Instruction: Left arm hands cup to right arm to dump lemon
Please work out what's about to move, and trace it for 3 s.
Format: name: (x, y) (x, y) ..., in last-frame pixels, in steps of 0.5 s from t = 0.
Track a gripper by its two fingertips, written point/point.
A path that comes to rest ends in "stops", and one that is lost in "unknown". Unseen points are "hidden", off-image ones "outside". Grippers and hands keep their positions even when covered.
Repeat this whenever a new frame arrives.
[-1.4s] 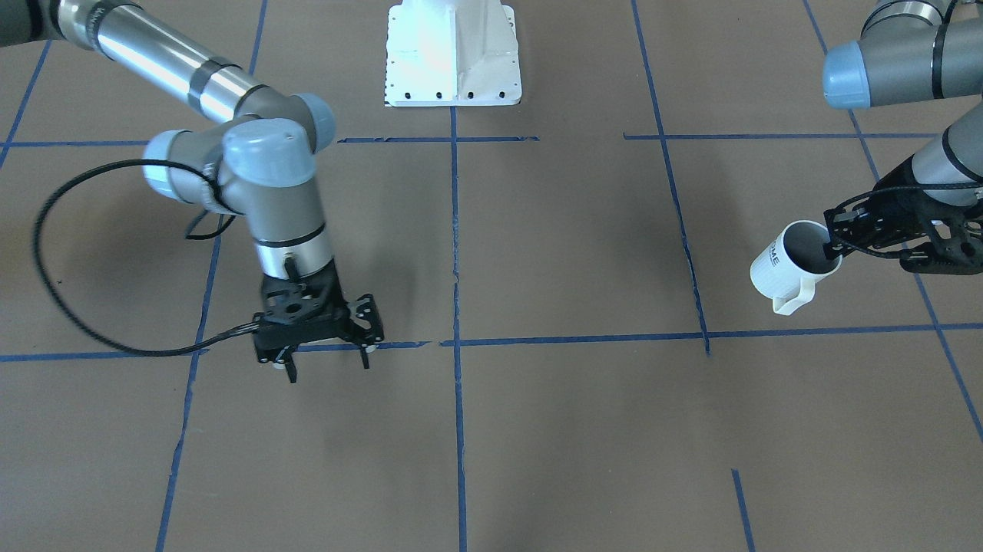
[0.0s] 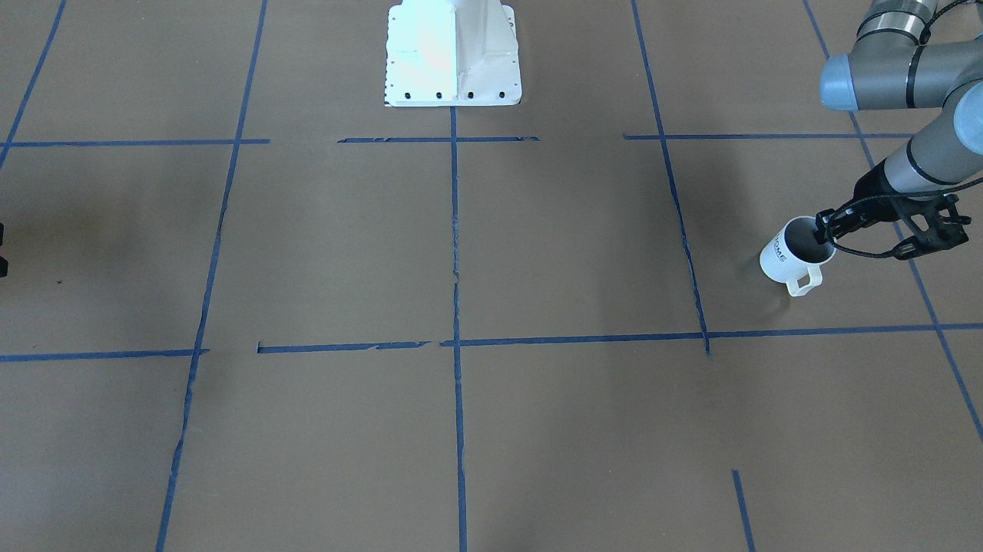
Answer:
robot's left gripper: (825, 238)/(819, 239) (865, 233)/(818, 239) outside/(932, 216) outside outside outside outside
robot's right gripper: (3, 273)/outside outside outside outside outside stops

